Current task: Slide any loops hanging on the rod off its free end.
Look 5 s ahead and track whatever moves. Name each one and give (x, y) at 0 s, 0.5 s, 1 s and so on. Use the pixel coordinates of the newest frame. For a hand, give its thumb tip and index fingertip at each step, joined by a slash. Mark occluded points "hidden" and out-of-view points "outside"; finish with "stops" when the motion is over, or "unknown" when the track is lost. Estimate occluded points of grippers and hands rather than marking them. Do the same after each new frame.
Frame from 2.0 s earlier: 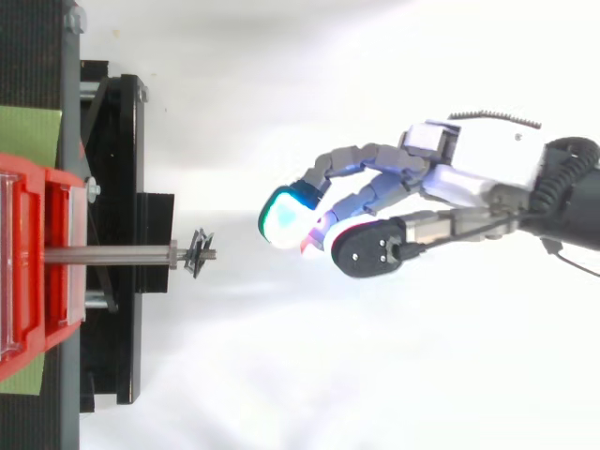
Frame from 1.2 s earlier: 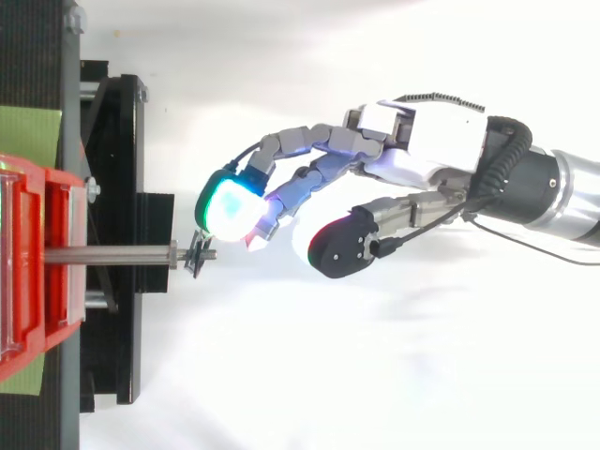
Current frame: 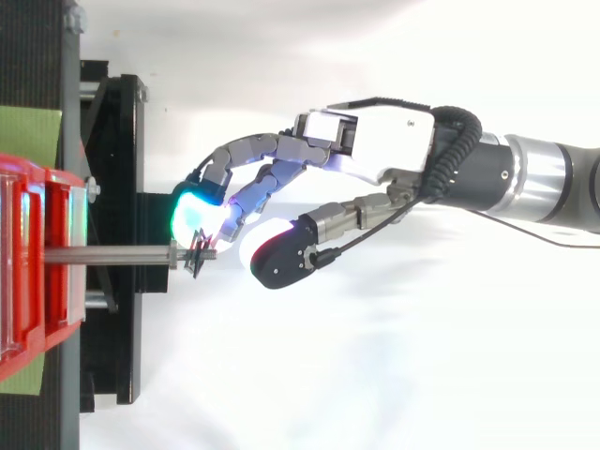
black rectangular loop: (197, 254) (197, 254) (197, 254) (196, 258) (196, 263) (197, 269) (197, 266) (188, 257) (187, 265) (179, 274) (184, 280)
black rectangular loop: (198, 253) (198, 253) (198, 253) (199, 256) (200, 259) (203, 266) (204, 262) (194, 256) (193, 264) (187, 271) (189, 276)
black rectangular loop: (201, 252) (201, 252) (201, 252) (203, 254) (206, 256) (212, 260) (215, 255) (202, 252) (195, 262) (191, 265) (198, 266)
robot hand with glowing fingertips: (245, 261)/(188, 245) (236, 271)/(176, 239) (232, 273)/(174, 238) (227, 281)/(177, 252) (221, 290)/(180, 265) (219, 299)/(187, 285) (218, 295)/(192, 285) (207, 284)/(182, 277) (191, 288)/(167, 284) (197, 308)/(169, 302) (202, 315)/(175, 308)

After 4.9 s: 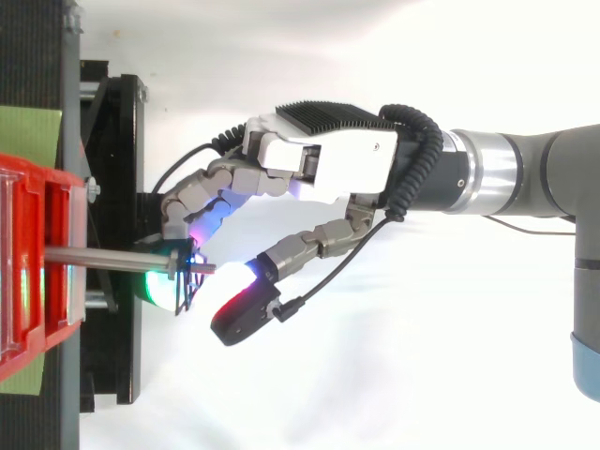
black rectangular loop: (184, 280) (186, 278) (200, 278) (244, 279) (257, 267) (270, 256) (273, 259) (270, 260) (266, 261) (295, 270) (300, 293)
black rectangular loop: (188, 277) (190, 273) (205, 273) (254, 276) (278, 278) (302, 280) (285, 275) (271, 268) (260, 262) (263, 257) (265, 255)
black rectangular loop: (196, 268) (205, 257) (221, 256) (273, 256) (299, 246) (326, 236) (339, 237) (359, 247) (364, 249) (372, 256) hidden
robot hand with glowing fingertips: (202, 317)/(174, 309) (200, 310)/(177, 304) (217, 311)/(194, 304) (270, 319)/(245, 307) (283, 316)/(259, 297) (297, 313)/(273, 288) (298, 312)/(277, 292) (294, 314)/(277, 297) (291, 320)/(277, 301) (315, 331)/(305, 310) (324, 362)/(310, 347)

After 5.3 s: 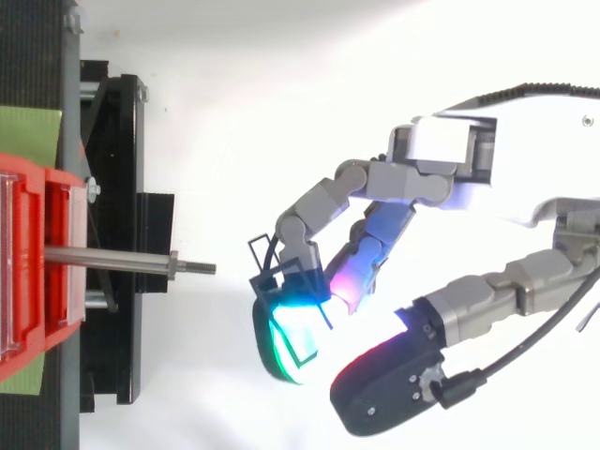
robot's hand: (367, 360) (366, 371) (371, 372) (374, 372) stops

